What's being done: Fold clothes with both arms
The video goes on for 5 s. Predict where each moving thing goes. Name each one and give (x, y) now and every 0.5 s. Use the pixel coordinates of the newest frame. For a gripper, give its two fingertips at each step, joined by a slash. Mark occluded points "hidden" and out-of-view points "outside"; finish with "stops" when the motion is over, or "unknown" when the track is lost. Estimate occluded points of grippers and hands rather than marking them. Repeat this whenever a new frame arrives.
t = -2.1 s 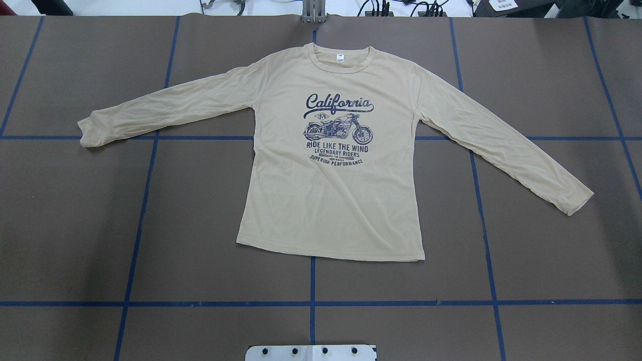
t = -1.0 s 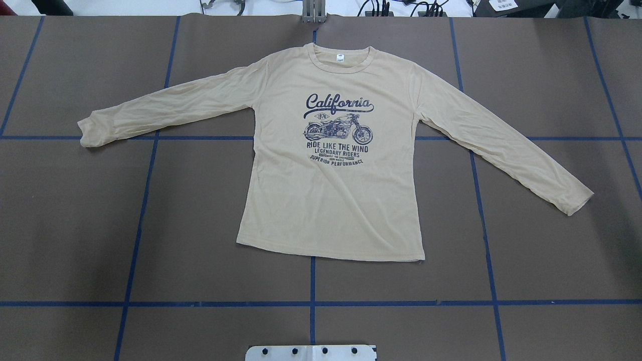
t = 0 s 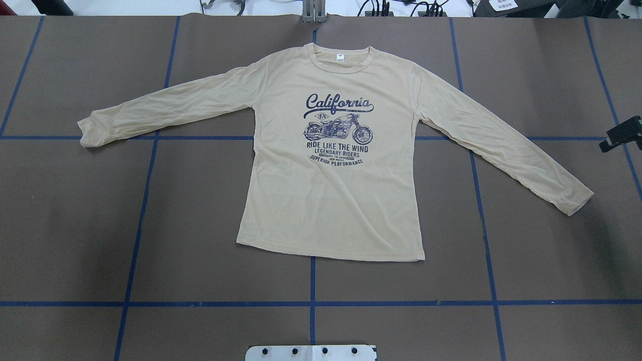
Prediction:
robot's right gripper: (604, 149)/(638, 146) (581, 165)/(615, 160) (564, 182)/(596, 176) (566, 194)/(598, 187) (567, 195)/(594, 190) (568, 195)/(590, 191) (571, 197)/(590, 194) (572, 198)/(590, 195) (577, 194)/(578, 193) (568, 176)/(569, 175) (509, 122)/(510, 122)

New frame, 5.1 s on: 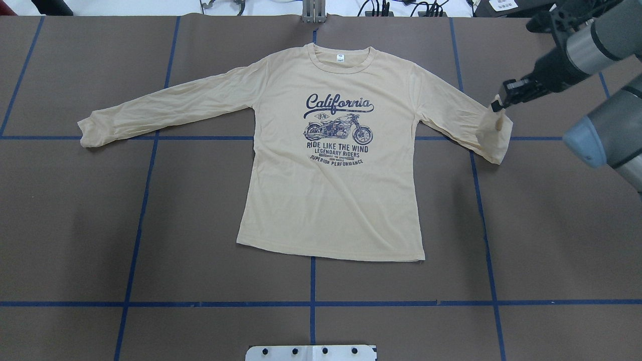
robot's left gripper: outside outside outside outside outside outside outside outside outside outside/(32, 110) (44, 122)/(81, 120)
robot's right gripper: (495, 110)/(496, 110) (425, 55)/(426, 55) (355, 15)/(356, 16) (317, 37)/(318, 37) (305, 73)/(306, 72) (282, 89)/(283, 89) (268, 80)/(270, 79) (247, 61)/(276, 62) (250, 56)/(287, 61) (310, 63)/(348, 67) (372, 73)/(412, 75)

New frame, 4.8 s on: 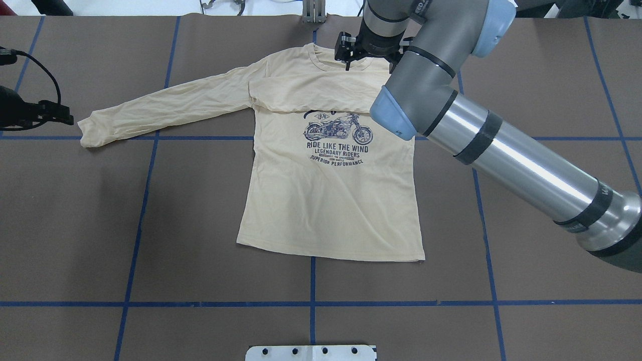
robot's left gripper: (33, 123)/(71, 121) (51, 119)/(87, 117) (64, 121)/(95, 120) (73, 126)/(101, 126) (73, 128)/(98, 129) (73, 128)/(97, 129) (77, 127)/(97, 128) (79, 127)/(96, 128) (89, 126)/(89, 126) (96, 120)/(96, 120) (114, 97)/(114, 97)
robot's right gripper: (350, 68)/(390, 71) (390, 77)/(430, 79) (393, 76)/(433, 78) (393, 76)/(433, 78) (393, 76)/(433, 78) (393, 76)/(434, 78) (393, 76)/(434, 78) (394, 76)/(434, 78) (394, 76)/(435, 78) (396, 74)/(436, 76) (423, 76)/(463, 79)

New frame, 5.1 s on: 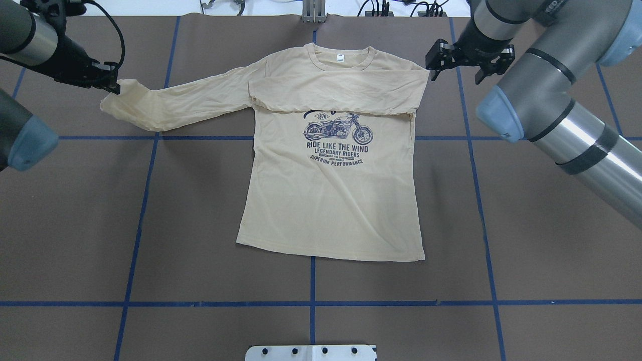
cream long-sleeve shirt: (313, 149) (321, 148) (330, 149) (334, 151) stops
robot's left gripper: (118, 90)/(118, 90) (166, 36)/(166, 36) (246, 7)/(246, 6) (305, 14)/(305, 14) (325, 28)/(326, 28) (343, 38)/(344, 38) (366, 75)/(367, 75) (369, 89)/(369, 89) (386, 102)/(386, 102) (391, 106)/(391, 106) (390, 115)/(409, 107)
robot's right gripper: (433, 78)/(473, 81) (496, 100)/(539, 99) (516, 110)/(560, 107) (514, 109)/(557, 105) (512, 108)/(556, 105) (512, 109)/(555, 106) (510, 109)/(553, 106) (509, 109)/(552, 106) (505, 107)/(548, 104) (502, 105)/(543, 102) (500, 103)/(541, 100)

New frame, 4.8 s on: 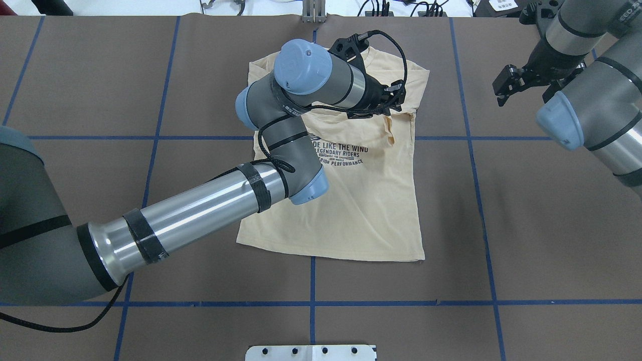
robot's left gripper: (392, 110)/(399, 107) (381, 118)/(415, 104) (351, 128)/(385, 114) (292, 147)/(328, 134) (268, 146)/(306, 135) (266, 141)/(303, 131) (263, 141)/(301, 130) (263, 141)/(301, 130) (255, 146)/(292, 136) (244, 200)/(280, 193) (236, 234)/(272, 229)
robot's right gripper: (500, 104)/(542, 101) (497, 102)/(539, 99) (481, 103)/(521, 105) (436, 151)/(473, 157) (408, 207)/(443, 212) (395, 240)/(430, 245) (399, 246)/(427, 249) (410, 248)/(415, 249) (408, 251)/(409, 251) stops

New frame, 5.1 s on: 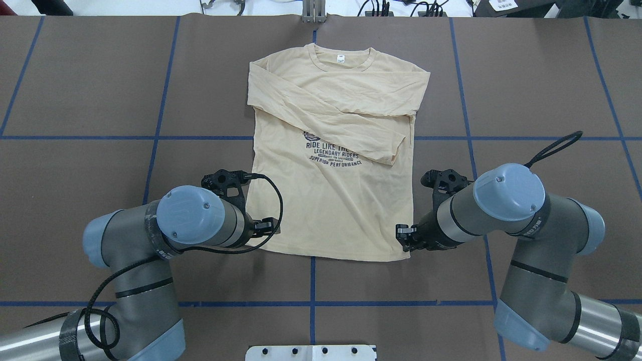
cream long-sleeve shirt: (334, 156) (334, 156) (334, 156) (334, 155) (334, 155) (334, 155) (336, 167) (340, 191) (341, 215) (341, 191) (340, 170)
robot's left gripper: (235, 235)/(271, 230) (229, 238)/(263, 234) (228, 239)/(260, 235) (231, 240)/(258, 237) (243, 239)/(248, 238) (246, 237)/(247, 237) (243, 246)/(244, 246) (241, 284)/(242, 284) (238, 316)/(239, 316) (234, 271)/(236, 271) (227, 216)/(229, 216)
robot's right gripper: (405, 247)/(406, 248) (407, 242)/(408, 242) (408, 240)/(408, 240) (408, 238)/(409, 239) (409, 237)/(410, 238) (410, 237)/(411, 237) (418, 247)/(419, 247) (429, 286)/(430, 286) (442, 311)/(443, 312) (433, 277)/(434, 277) (437, 219)/(438, 219)

